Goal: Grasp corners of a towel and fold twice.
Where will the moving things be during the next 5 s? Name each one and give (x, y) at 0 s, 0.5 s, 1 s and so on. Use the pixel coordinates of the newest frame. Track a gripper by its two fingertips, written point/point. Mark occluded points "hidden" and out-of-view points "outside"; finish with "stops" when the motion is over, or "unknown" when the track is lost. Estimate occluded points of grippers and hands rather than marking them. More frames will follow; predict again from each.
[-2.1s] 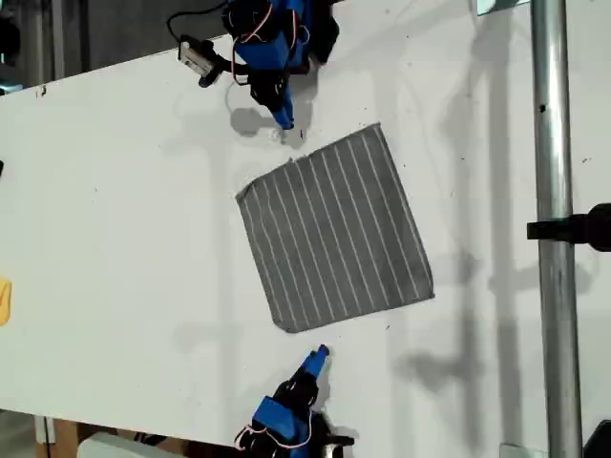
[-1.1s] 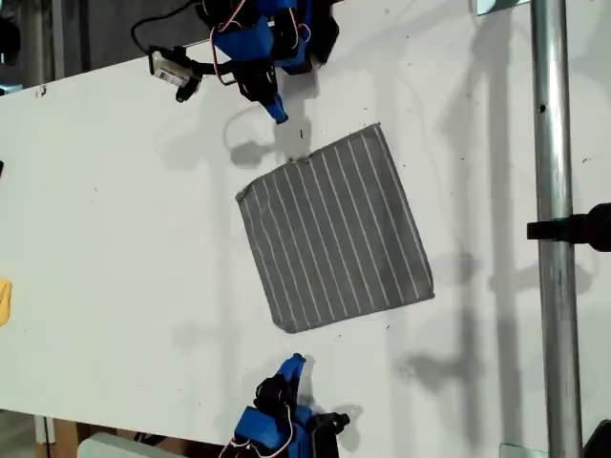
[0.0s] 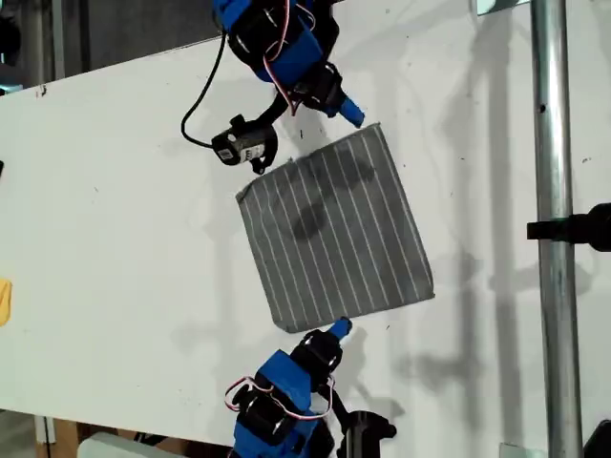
robot's left gripper: (345, 324)/(347, 323) (346, 326)/(350, 322) (347, 328)/(351, 324) (349, 329)/(353, 325) (350, 330)/(354, 326) (350, 331)/(354, 327) (351, 331)/(355, 327) (349, 330)/(354, 324) (345, 305)/(364, 288) (376, 295)/(400, 281) (394, 281)/(413, 266)
robot's right gripper: (331, 107)/(312, 98) (328, 97)/(300, 77) (349, 125)/(323, 107) (349, 130)/(322, 113) (358, 144)/(337, 130) (347, 136)/(324, 121) (350, 135)/(328, 121) (354, 143)/(353, 143) (353, 143)/(353, 143) (350, 145)/(350, 145) (347, 147)/(347, 146)

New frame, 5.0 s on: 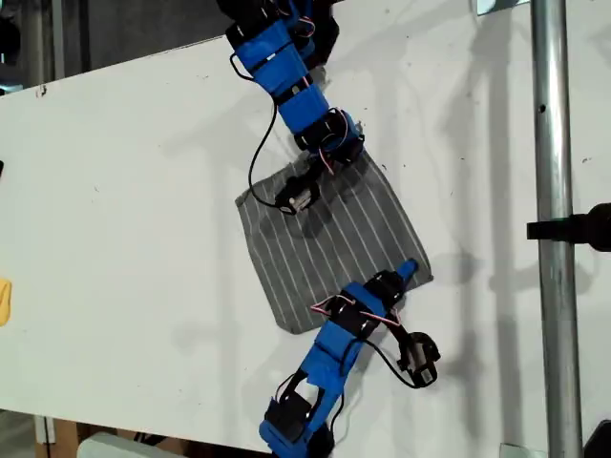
grey striped towel: (331, 232) (331, 238) (329, 254) (327, 263) (327, 262) (328, 262) (322, 265) (339, 256) (337, 255) (312, 256) (300, 258)
robot's left gripper: (394, 281)/(413, 266) (393, 299)/(412, 280) (390, 322)/(411, 304) (377, 337)/(399, 319) (382, 337)/(403, 318) (395, 324)/(410, 307) (391, 324)/(392, 323) (391, 340)/(392, 340) (383, 343)/(383, 342) (305, 334)/(306, 334) (288, 335)/(288, 335)
robot's right gripper: (347, 147)/(347, 146) (352, 160)/(351, 160) (360, 182)/(359, 181) (358, 178)/(357, 178) (356, 179)/(356, 179) (356, 179)/(356, 179) (357, 178)/(356, 178) (377, 168)/(377, 168) (370, 173)/(370, 173) (294, 194)/(293, 193) (267, 197)/(267, 197)

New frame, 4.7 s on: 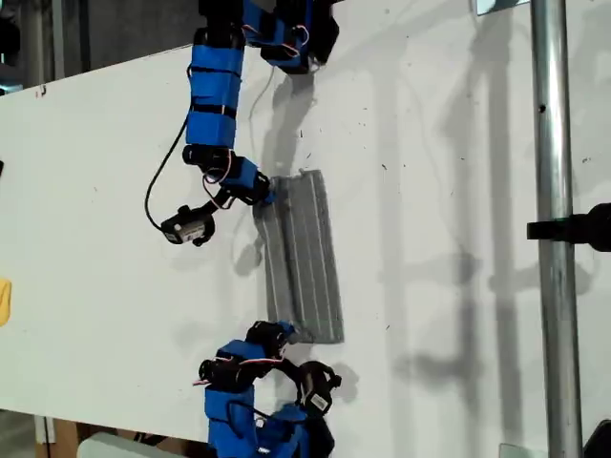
grey striped towel: (301, 258) (300, 258) (300, 256) (301, 257) (309, 258) (311, 260) (311, 260) (311, 260) (312, 263) (312, 258) (291, 205)
robot's left gripper: (289, 334)/(290, 334) (303, 336)/(303, 335) (317, 332)/(317, 332) (334, 337)/(334, 337) (324, 351)/(330, 331) (309, 366)/(309, 366) (315, 361)/(315, 361) stops
robot's right gripper: (269, 196)/(269, 196) (292, 195)/(292, 195) (294, 189)/(294, 189) (293, 182)/(293, 182) (279, 164)/(261, 144) (253, 118)/(253, 110) (266, 129)/(267, 111) (274, 157)/(261, 132) (275, 179)/(263, 151) (286, 210)/(284, 204) (250, 144)/(250, 143)

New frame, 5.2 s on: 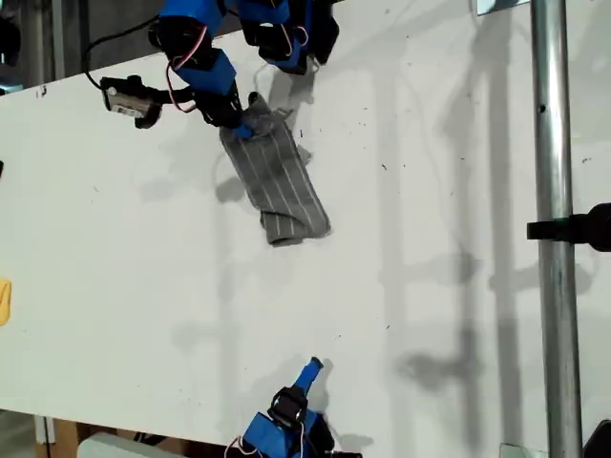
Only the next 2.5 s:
grey striped towel: (276, 172) (283, 199) (285, 212) (288, 224) stops
robot's left gripper: (317, 362)/(317, 362) (317, 361)/(317, 361) (316, 360)/(316, 360) (315, 358)/(315, 358) (308, 347)/(308, 346) (306, 352)/(307, 351)
robot's right gripper: (246, 137)/(246, 136) (265, 192)/(264, 192) (277, 232)/(276, 230) (253, 256)/(251, 251) (253, 153)/(253, 153) (271, 119)/(272, 116)

